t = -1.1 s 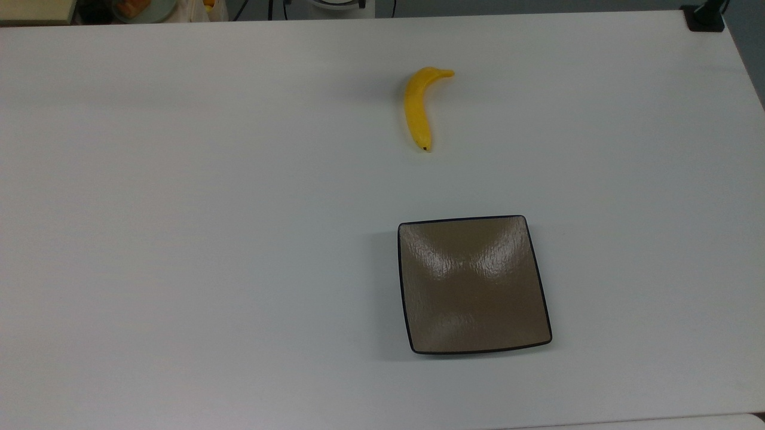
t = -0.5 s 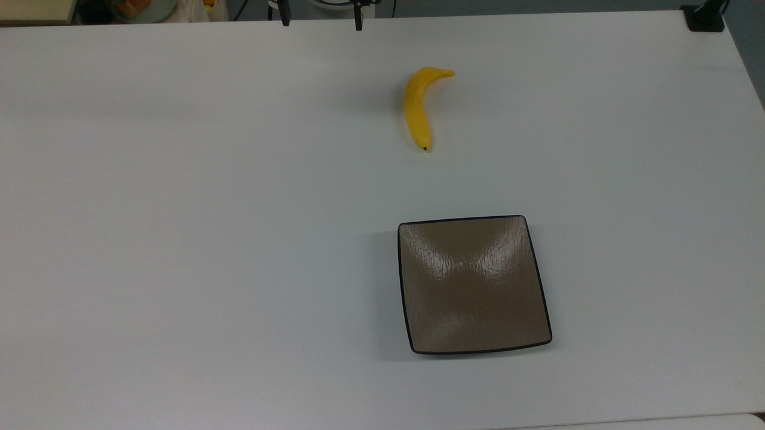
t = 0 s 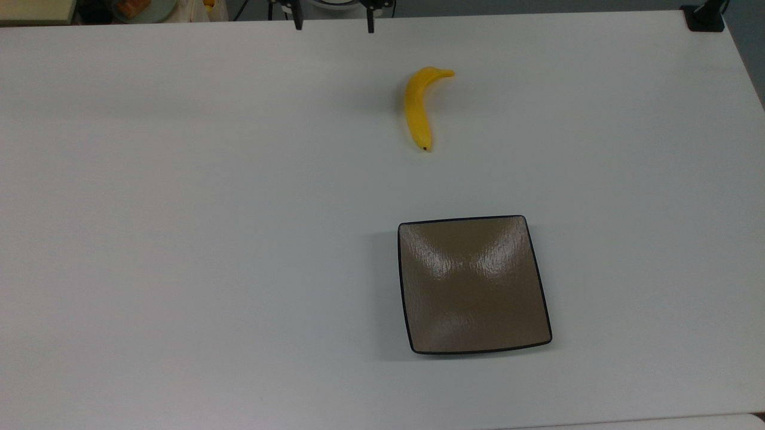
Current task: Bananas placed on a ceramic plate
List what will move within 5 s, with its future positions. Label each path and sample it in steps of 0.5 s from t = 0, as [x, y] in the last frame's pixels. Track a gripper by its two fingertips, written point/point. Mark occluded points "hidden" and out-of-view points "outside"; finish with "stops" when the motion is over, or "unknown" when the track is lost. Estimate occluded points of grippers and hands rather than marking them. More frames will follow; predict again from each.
yellow banana: [421, 105] [421, 105] [421, 105] [421, 105] [421, 105] [421, 105] [422, 105] [425, 105] [426, 105] [427, 103] [425, 90]
gripper: [304, 26]/[369, 29] [370, 36]/[430, 28] [393, 34]/[446, 24] [390, 57]/[439, 49] [393, 89]/[441, 84] [401, 109]/[444, 104] [408, 113]/[439, 109] [412, 113]/[435, 110] [413, 114]/[430, 111] [413, 114]/[430, 110] [415, 101]/[433, 98]

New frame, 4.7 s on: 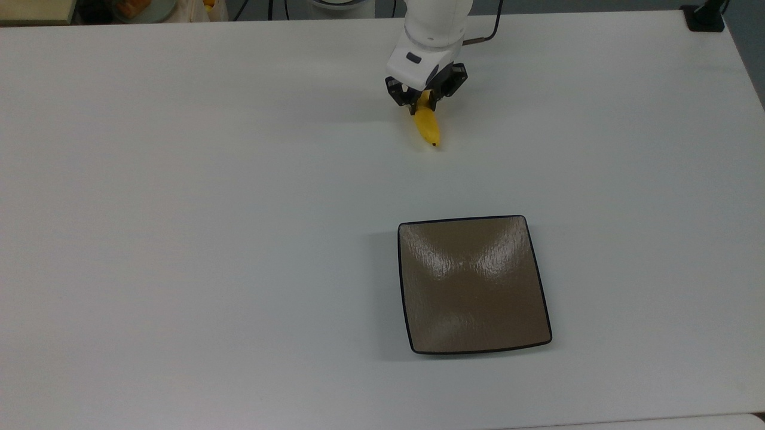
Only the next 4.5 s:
yellow banana: [427, 102] [424, 83] [429, 85] [431, 152] [437, 220] [452, 254] [456, 272] [452, 285] [464, 288] [464, 288]
gripper: [414, 111]/[431, 108] [412, 93]/[431, 90] [408, 92]/[430, 88] [408, 164]/[431, 160] [414, 235]/[437, 234] [429, 267]/[452, 267] [442, 281]/[463, 282] [426, 277]/[483, 280] [399, 198]/[464, 203] [350, 34]/[415, 48]

